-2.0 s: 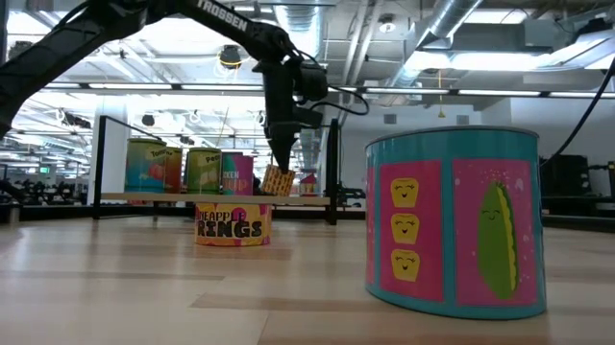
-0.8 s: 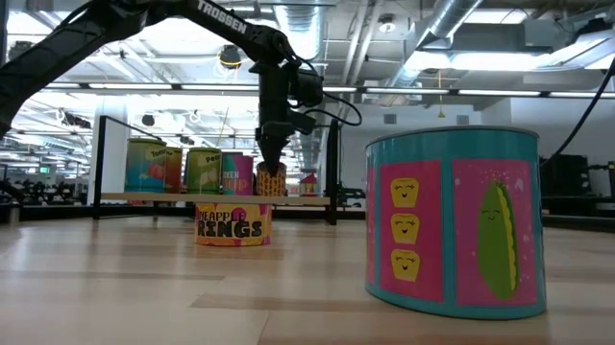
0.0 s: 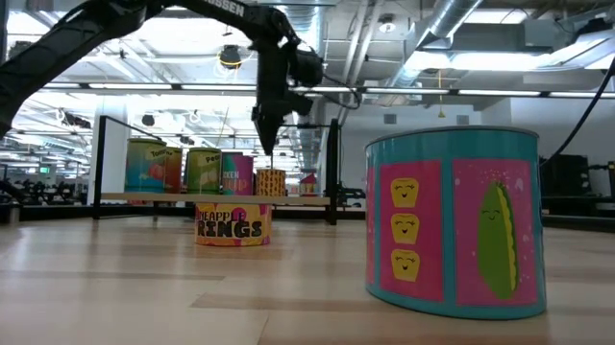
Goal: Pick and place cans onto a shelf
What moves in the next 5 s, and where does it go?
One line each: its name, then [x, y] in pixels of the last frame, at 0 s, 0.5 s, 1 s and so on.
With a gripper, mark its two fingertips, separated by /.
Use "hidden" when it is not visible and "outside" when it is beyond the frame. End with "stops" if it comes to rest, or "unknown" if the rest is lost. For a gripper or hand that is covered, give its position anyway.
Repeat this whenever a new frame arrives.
yellow pineapple rings can: [233, 224] [233, 224] [233, 224] [232, 224] [229, 222] [223, 220] [213, 218] [202, 216] [196, 215] stops
teal and pink corn can: [455, 222] [455, 222] [455, 222] [455, 222] [455, 222] [455, 222] [455, 222] [455, 222] [455, 222] [455, 222] [418, 218]
robot's left gripper: [269, 154]/[270, 154] [275, 77]/[275, 75] [294, 45]/[294, 41] [263, 74]/[260, 71] [234, 176]/[234, 176] [215, 182]/[215, 182] [234, 185]/[234, 185] [189, 188]/[189, 188] outside outside outside

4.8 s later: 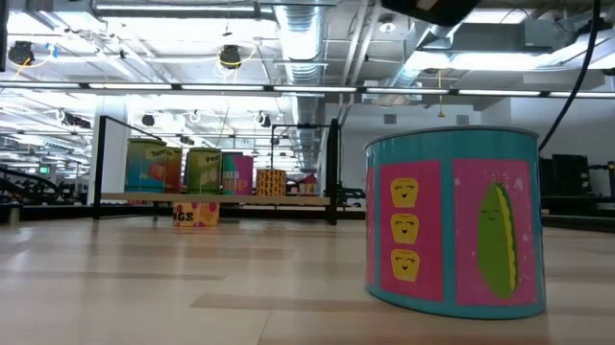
teal and pink corn can: [455, 222] [364, 213] [352, 211] [339, 209] [319, 208] [302, 208] stops
robot's left gripper: outside outside outside outside outside outside outside [303, 82]/[303, 82] [327, 98]/[329, 95] [306, 153]/[307, 147] [297, 196]/[295, 199]
robot's right gripper: outside [410, 164]/[408, 164] [347, 26]/[346, 28] [369, 167]/[368, 168] [345, 211]/[344, 212] [304, 89]/[304, 90] outside outside [476, 28]/[479, 29] [469, 69]/[472, 70] [467, 76]/[471, 76]

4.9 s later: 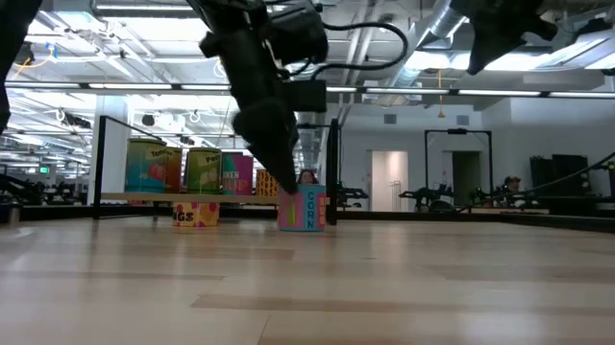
teal and pink corn can: [302, 208] [296, 207] [277, 149] [267, 164] [261, 174] [262, 176] stops
robot's left gripper: [295, 192]/[292, 194] [292, 197]/[292, 198] [280, 137]/[280, 137] [273, 146]/[273, 146] [274, 161]/[274, 161] [271, 167]/[271, 167] [266, 169]/[266, 169] [266, 169]/[266, 169] stops

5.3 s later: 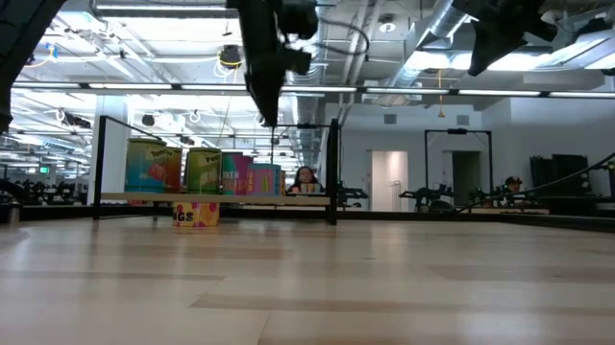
yellow pineapple rings can: [196, 215] [196, 215] [196, 215] [196, 215] [196, 215] [196, 215] [196, 215] [197, 215] [198, 215] [243, 169] [279, 126]
robot's left gripper: [272, 130]/[273, 129] [218, 161]/[217, 161] [238, 168]/[238, 169] [230, 154]/[229, 155] [201, 130]/[199, 127] [193, 177]/[189, 179] [200, 171]/[196, 171] [202, 199]/[198, 202] [200, 214]/[196, 217] [226, 183]/[226, 183] [297, 97]/[297, 97]
robot's right gripper: [468, 77]/[471, 77] [468, 78]/[472, 79] [468, 78]/[472, 79] [468, 78]/[472, 79] [468, 78]/[472, 79] [470, 81]/[474, 82] [467, 85]/[471, 85] [464, 91]/[467, 91] stops

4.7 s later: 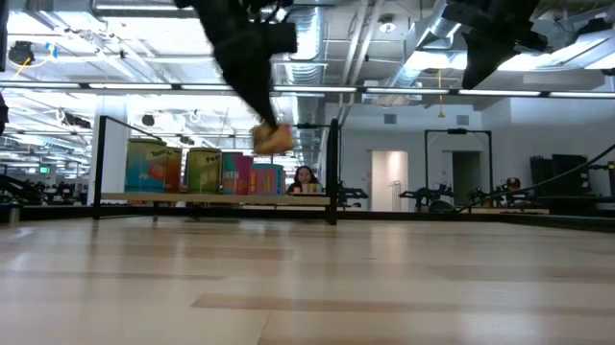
yellow pineapple rings can: [272, 139] [283, 118] [304, 150] [307, 162] [308, 173] [306, 179] [306, 180] [307, 183] [308, 186] stops
robot's left gripper: [273, 134]/[273, 134] [294, 108]/[294, 108] [310, 145]/[310, 145] [312, 162]/[312, 162] [313, 169]/[313, 169] [314, 175]/[314, 175] [315, 175]/[315, 175] [314, 175]/[315, 175] [311, 160]/[313, 161] [270, 107]/[273, 107] [283, 76]/[288, 73]

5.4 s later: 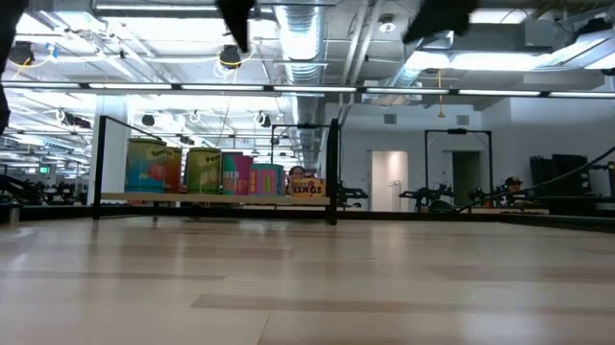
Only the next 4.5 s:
robot's left gripper: [248, 53]/[249, 53] [204, 62]/[203, 57] [197, 87]/[196, 77] [179, 92]/[175, 80] [169, 86]/[165, 73] [169, 86]/[165, 71] [168, 92]/[164, 77] stops
robot's right gripper: [407, 46]/[408, 49] [386, 17]/[384, 21] [405, 52]/[404, 56] [442, 73]/[440, 77] [464, 73]/[461, 77] [465, 97]/[463, 101] [472, 131]/[471, 135] stops

